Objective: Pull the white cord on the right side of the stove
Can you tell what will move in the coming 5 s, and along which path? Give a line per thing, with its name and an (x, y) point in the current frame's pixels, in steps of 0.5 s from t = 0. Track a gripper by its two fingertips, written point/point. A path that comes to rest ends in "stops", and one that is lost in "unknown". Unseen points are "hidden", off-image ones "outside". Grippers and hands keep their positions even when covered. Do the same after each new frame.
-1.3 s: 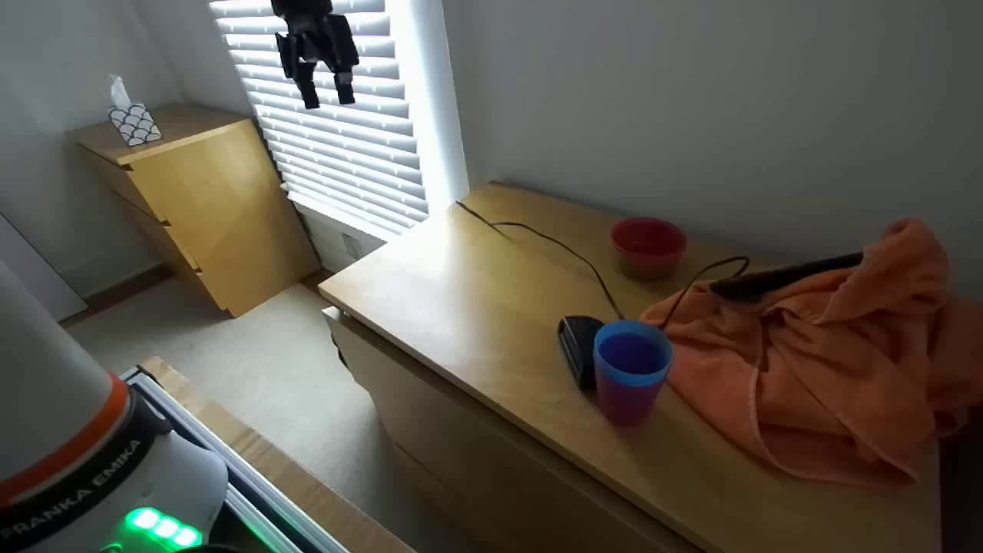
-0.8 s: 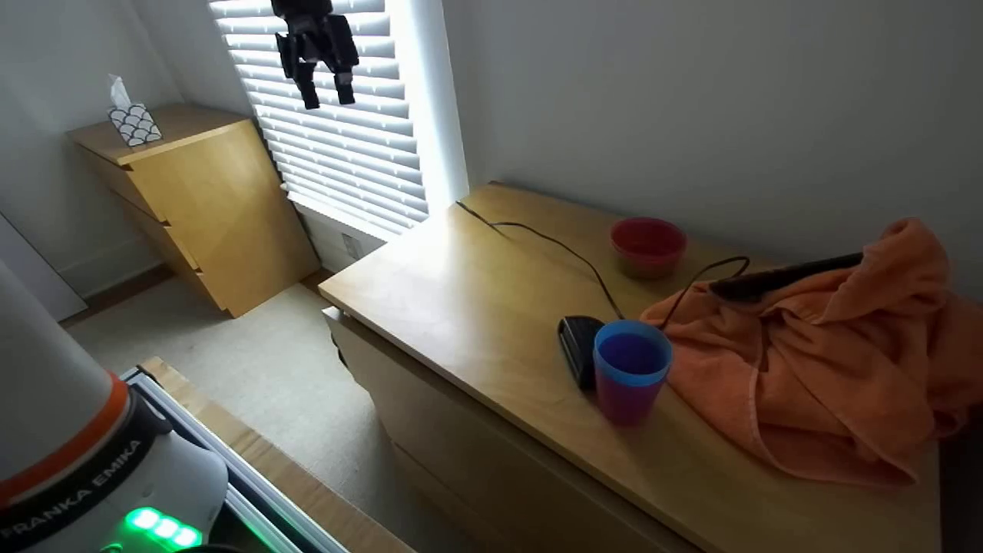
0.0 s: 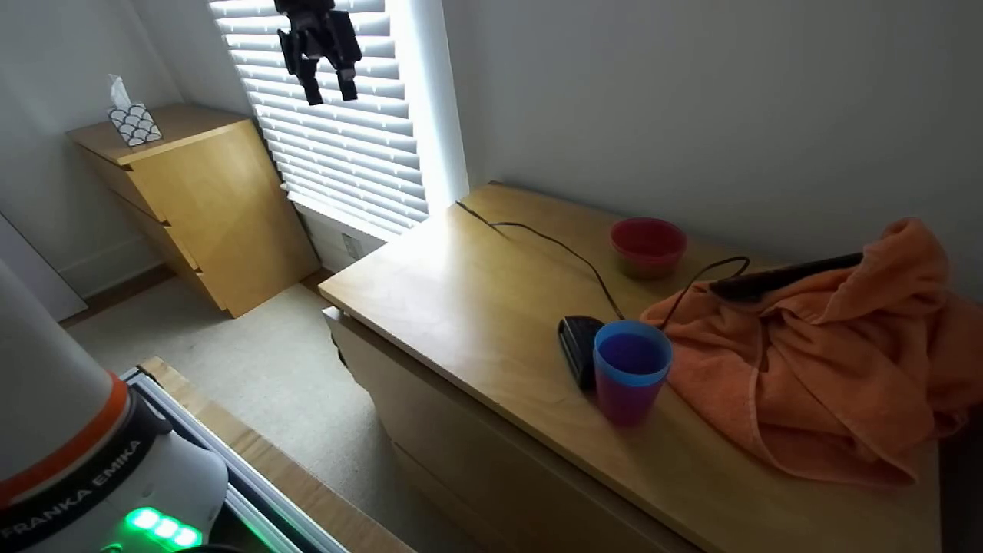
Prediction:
gripper: (352, 100)/(320, 106) outside/(317, 1) outside outside outside outside outside outside outside outside outside

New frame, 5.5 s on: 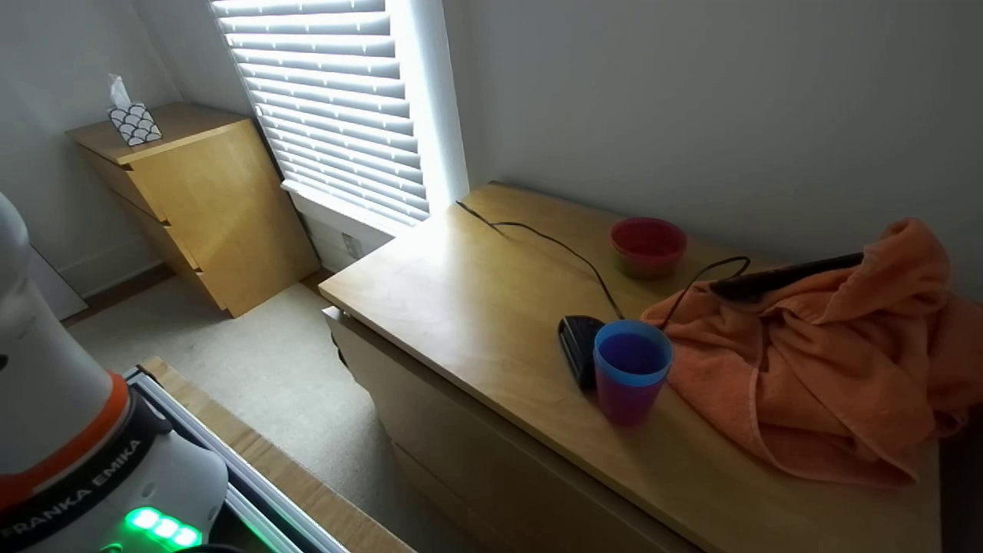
white pull cord with tassel: hidden hidden hidden hidden hidden (324, 3) (330, 7) (335, 11) (339, 12) stops
gripper: outside outside outside outside outside outside (334, 2)/outside (336, 2)/(329, 0) outside (342, 4)/(335, 2) (344, 13)/(338, 11)

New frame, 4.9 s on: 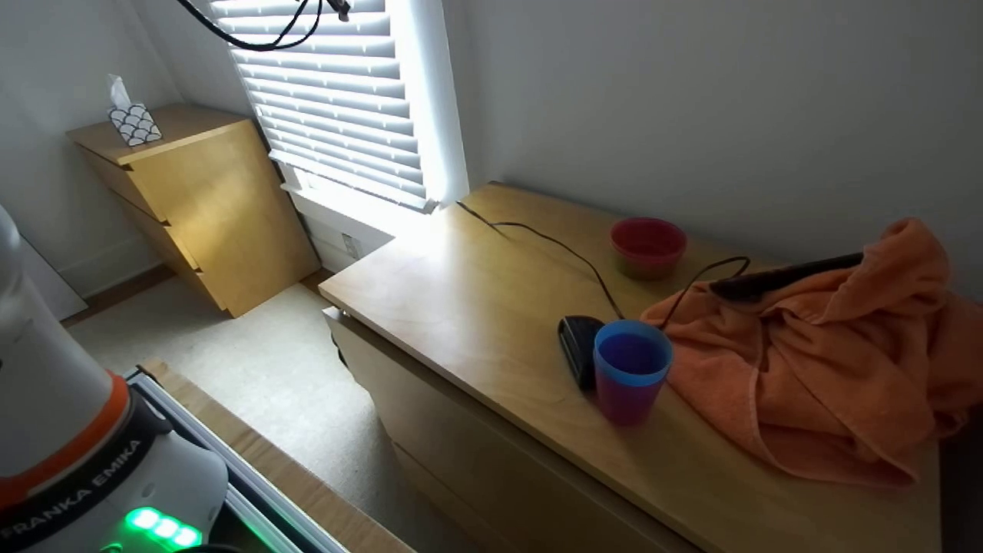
white pull cord with tassel: (344, 14) (342, 18) (341, 21) (341, 24) (341, 27) (341, 30) (343, 27) (345, 29) stops
gripper: (346, 11)/(339, 9) (344, 17)/(337, 15) (344, 22)/(337, 20) (343, 27)/(336, 24) (343, 30)/(336, 28) (343, 31)/(336, 29) (344, 27)/(338, 25) (348, 32)/(341, 29) stops

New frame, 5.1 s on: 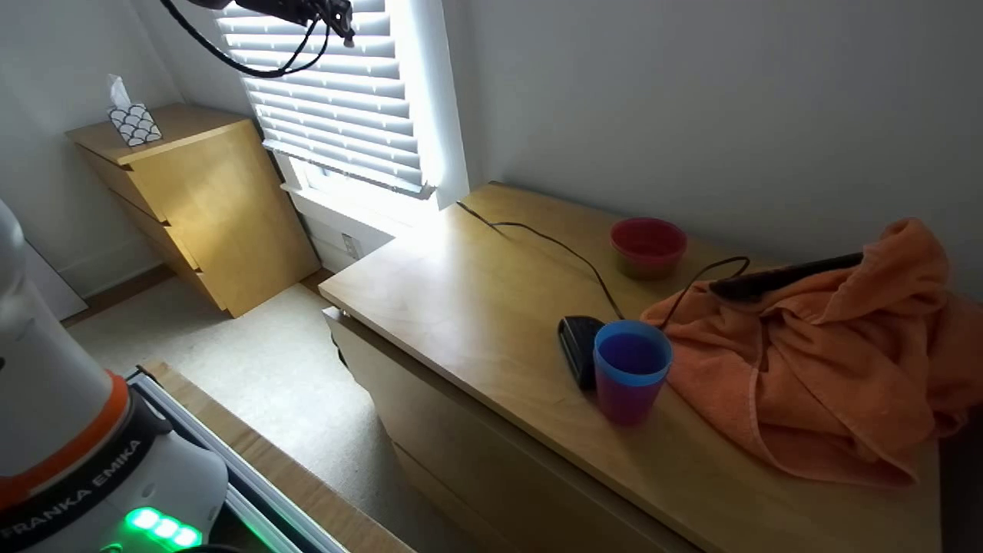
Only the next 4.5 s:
white pull cord with tassel: (349, 35) (352, 37) (351, 37) (350, 38) (349, 38) (347, 31) (346, 24) (361, 19) stops
gripper: (351, 37)/(345, 36) (353, 38)/(347, 36) (352, 38)/(345, 37) (351, 39)/(344, 38) (351, 40)/(345, 39) (349, 28)/(342, 27) (344, 27)/(337, 26) (353, 37)/(331, 36) (325, 45)/(292, 39) (287, 13)/(253, 10)

